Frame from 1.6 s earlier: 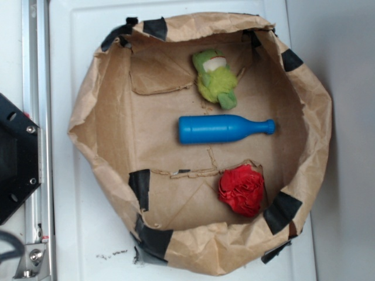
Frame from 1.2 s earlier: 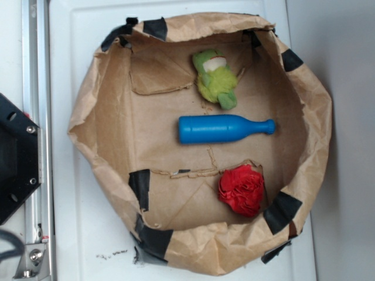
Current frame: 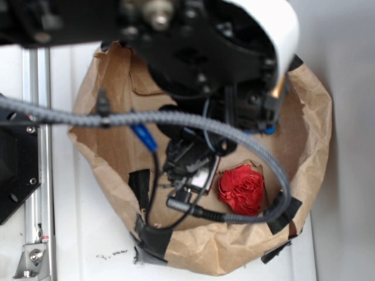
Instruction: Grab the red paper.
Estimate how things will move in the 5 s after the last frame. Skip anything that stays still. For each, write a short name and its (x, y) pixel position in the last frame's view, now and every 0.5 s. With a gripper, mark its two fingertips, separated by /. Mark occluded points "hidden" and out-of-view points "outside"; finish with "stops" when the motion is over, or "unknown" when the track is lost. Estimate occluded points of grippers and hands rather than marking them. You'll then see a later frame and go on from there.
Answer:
crumpled red paper: (241, 190) (242, 193) (243, 197) (244, 201) (256, 196) (258, 192) (253, 191) stops
robot's right gripper: (232, 113)/(204, 187) (255, 132)/(208, 182) (245, 134)/(200, 174) (230, 186)/(186, 221) (273, 182)/(232, 218) (283, 178)/(242, 208) (283, 172)/(239, 197) (287, 167)/(240, 194) (286, 167)/(240, 194) (285, 194)/(232, 220) (262, 199)/(211, 225)

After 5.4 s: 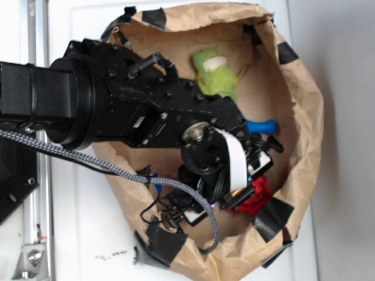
crumpled red paper: (248, 193) (244, 196) (242, 197) (242, 197) (248, 198) (255, 199) (261, 200) (261, 200) (261, 200) (240, 193) (189, 176)
robot's right gripper: (248, 199)/(202, 230) (243, 208)/(198, 244) (233, 198)/(189, 238) (244, 169)/(206, 212) (251, 164)/(213, 206) (263, 174)/(228, 215) (278, 204)/(243, 240) (271, 211)/(248, 234) (267, 213)/(248, 231) (247, 187)/(228, 207) (174, 160)/(160, 190)

